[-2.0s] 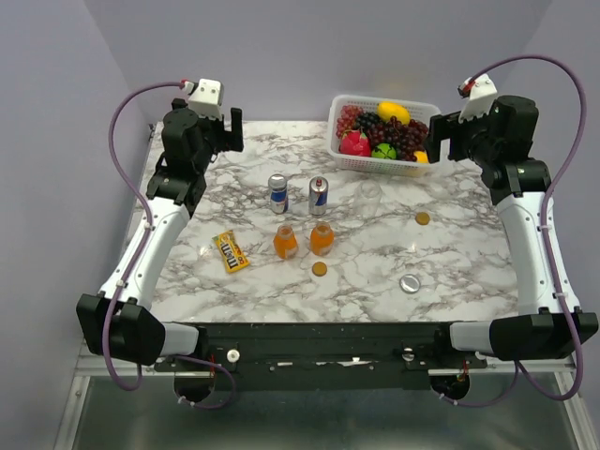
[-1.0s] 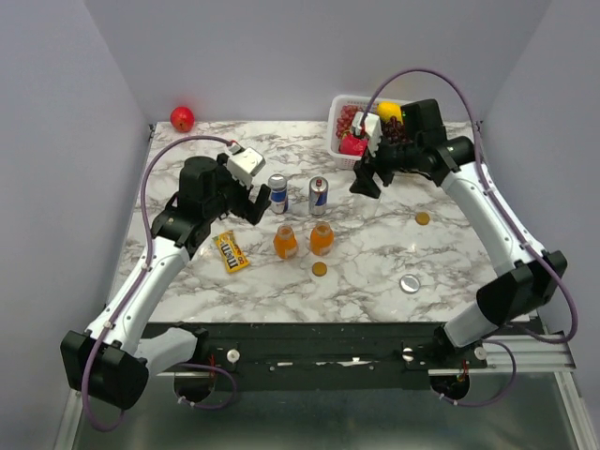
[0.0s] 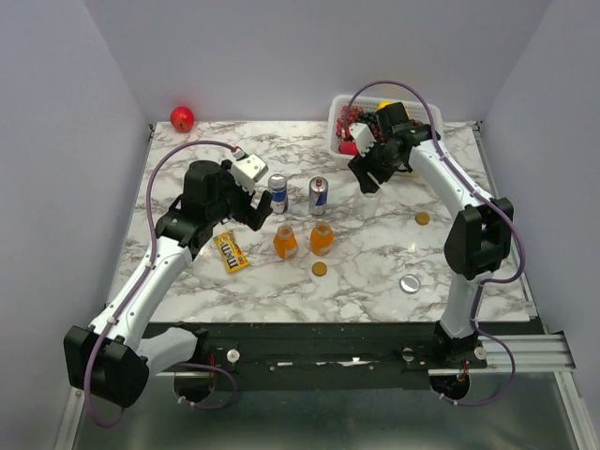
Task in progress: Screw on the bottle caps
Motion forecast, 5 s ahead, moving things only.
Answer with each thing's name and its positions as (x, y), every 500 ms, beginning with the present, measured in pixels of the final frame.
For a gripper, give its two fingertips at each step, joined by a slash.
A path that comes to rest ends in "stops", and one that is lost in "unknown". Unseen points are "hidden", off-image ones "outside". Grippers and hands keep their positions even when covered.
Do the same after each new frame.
clear glass jar: (367, 200) (367, 200) (367, 200) (367, 199) (365, 196) (365, 195) (365, 197) (364, 200) (363, 202) (347, 214) (336, 238)
robot's left gripper: (248, 188)/(273, 209) (249, 188)/(274, 208) (252, 187)/(276, 208) (270, 188)/(291, 211) (327, 191)/(341, 220) (354, 187)/(367, 217) (365, 191)/(374, 221) (369, 194)/(376, 220) (367, 201)/(374, 225) (354, 207)/(361, 236) (348, 236)/(353, 265)
robot's right gripper: (362, 192)/(374, 176) (363, 195)/(374, 182) (363, 195)/(373, 183) (370, 200)/(379, 188) (374, 185)/(384, 170) (372, 187)/(380, 173) (369, 189)/(376, 175) (368, 192)/(375, 178) (384, 176)/(400, 154) (412, 249)/(422, 227) (417, 296)/(417, 268)

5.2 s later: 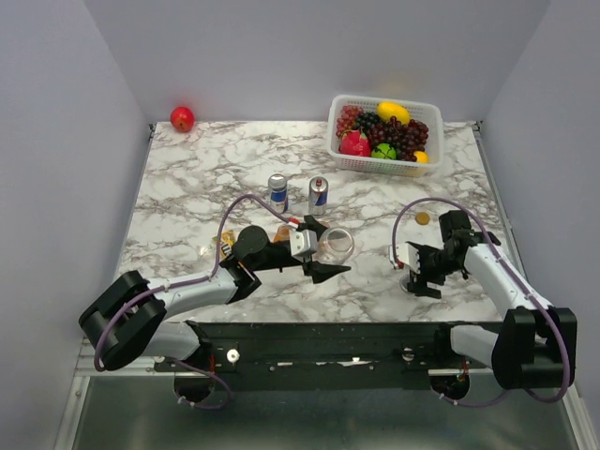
clear glass jar: (333, 247) (333, 250) (332, 253) (328, 264) (324, 272) (320, 278) stops
silver metal lid: (410, 283) (410, 283) (410, 283) (406, 232) (368, 236) (327, 257) (320, 266) stops
robot's left gripper: (347, 237)/(352, 267) (344, 242)/(349, 271) (343, 245)/(347, 273) (342, 250)/(346, 278) (337, 270)/(339, 299) (336, 267)/(338, 296) stops
robot's right gripper: (416, 294)/(415, 266) (413, 294)/(410, 270) (410, 292)/(407, 273) (409, 247)/(410, 228) (362, 246)/(357, 223) (334, 266)/(325, 244) (325, 273)/(316, 251) (328, 277)/(319, 255) (325, 279)/(317, 258) (325, 282)/(317, 255) (331, 282)/(320, 241)

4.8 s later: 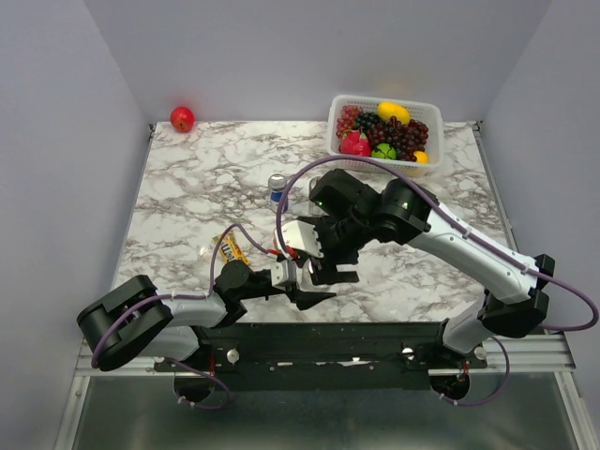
clear glass jar: (318, 278) (318, 278) (318, 278) (318, 278) (319, 278) (320, 278) (318, 276) (316, 274) (311, 271) (308, 269) (307, 266)
silver metal lid: (319, 271) (320, 271) (320, 269) (320, 269) (320, 269) (322, 270) (320, 267) (318, 264) (315, 262) (314, 259) (314, 257)
robot's left gripper: (333, 263)/(337, 293) (333, 264)/(337, 293) (333, 265)/(337, 294) (333, 265)/(337, 294) (333, 265)/(337, 294) (332, 266)/(337, 295) (332, 264)/(336, 293) (331, 261)/(336, 290) (328, 257)/(334, 285) (326, 254)/(333, 282) (324, 252)/(331, 279)
robot's right gripper: (327, 282)/(317, 245) (343, 294)/(329, 254) (337, 294)/(323, 255) (325, 289)/(313, 250) (316, 268)/(311, 228) (317, 261)/(313, 222) (325, 276)/(311, 237) (322, 285)/(306, 248) (328, 286)/(314, 249) (331, 283)/(318, 246) (333, 281)/(321, 243)

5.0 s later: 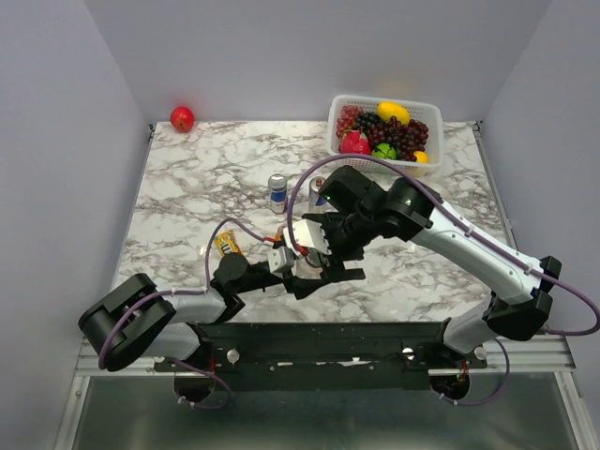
clear glass jar: (307, 266) (310, 264) (309, 261) (286, 242) (263, 234) (252, 230) (256, 232) (262, 223) (268, 217) (269, 217) (287, 233)
silver metal lid: (314, 257) (342, 308) (327, 332) (317, 332) (317, 332) (318, 329) (330, 308) (341, 280) (351, 273) (361, 263) (366, 260)
robot's left gripper: (324, 252)/(331, 279) (323, 250)/(331, 277) (322, 250)/(329, 277) (291, 234)/(305, 258) (262, 229)/(281, 247) (252, 225)/(273, 241) (256, 228)/(276, 245) (260, 220)/(279, 238) stops
robot's right gripper: (334, 281)/(321, 243) (332, 272)/(327, 235) (379, 247)/(387, 219) (347, 314)/(340, 298) (329, 340)/(319, 329) (324, 345)/(321, 341) (331, 317)/(331, 317) (342, 285)/(342, 285) (355, 274)/(354, 274) (360, 264)/(359, 264) (360, 265)/(360, 265)

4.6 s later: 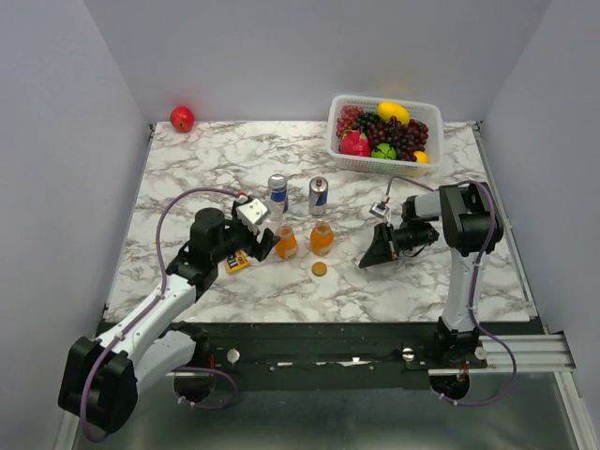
clear glass jar: (269, 217) (294, 240) (319, 263) (332, 275) (339, 282) (339, 287) stops
silver metal lid: (361, 263) (368, 259) (375, 255) (381, 269) (381, 267) (381, 258) (382, 249) (375, 245) (363, 246) (359, 248) (356, 250)
robot's left gripper: (262, 218)/(280, 237) (265, 217)/(281, 238) (320, 249)/(322, 277) (337, 270)/(339, 297) (350, 278)/(352, 303) (350, 283)/(353, 311) (337, 285)/(342, 314) (317, 263)/(324, 296) (339, 226)/(334, 249) (353, 240)/(346, 258) (356, 241)/(352, 251)
robot's right gripper: (360, 264)/(359, 264) (362, 263)/(361, 263) (375, 263)/(375, 263) (386, 278)/(386, 277) (384, 273)/(384, 273) (383, 265)/(383, 265) (383, 258)/(383, 257) (384, 244)/(384, 244) (366, 254)/(366, 253) (364, 256)/(364, 255) (360, 258)/(360, 257)

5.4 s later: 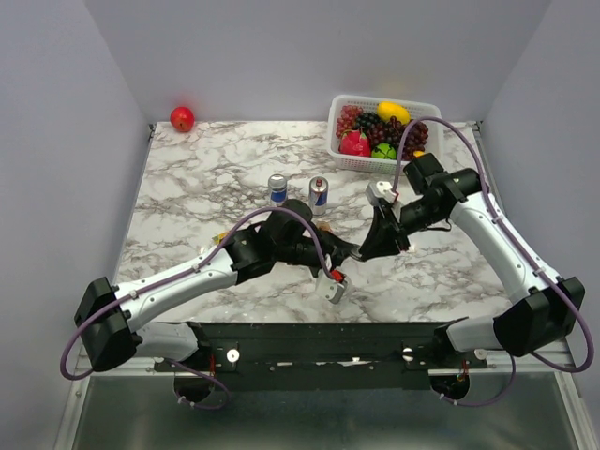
silver metal lid: (356, 253) (354, 216) (357, 209) (361, 211) (365, 211) (361, 225) (351, 263) (342, 287) (338, 283) (340, 279) (341, 277)
robot's left gripper: (355, 250)/(353, 254) (345, 211)/(346, 215) (358, 211)/(359, 212) (360, 211)/(360, 213) (360, 211)/(361, 213) (349, 202)/(360, 215) (261, 173)/(284, 189) (251, 197)/(274, 214) (252, 200)/(275, 215) (255, 199)/(277, 214) (258, 199)/(279, 214)
robot's right gripper: (362, 257)/(359, 251) (382, 255)/(390, 214) (366, 235)/(373, 199) (358, 228)/(363, 201) (361, 220)/(367, 196) (362, 227)/(366, 204) (355, 284)/(346, 262) (345, 301)/(334, 281) (342, 296)/(333, 276) (344, 294)/(335, 275) (344, 287)/(337, 267)

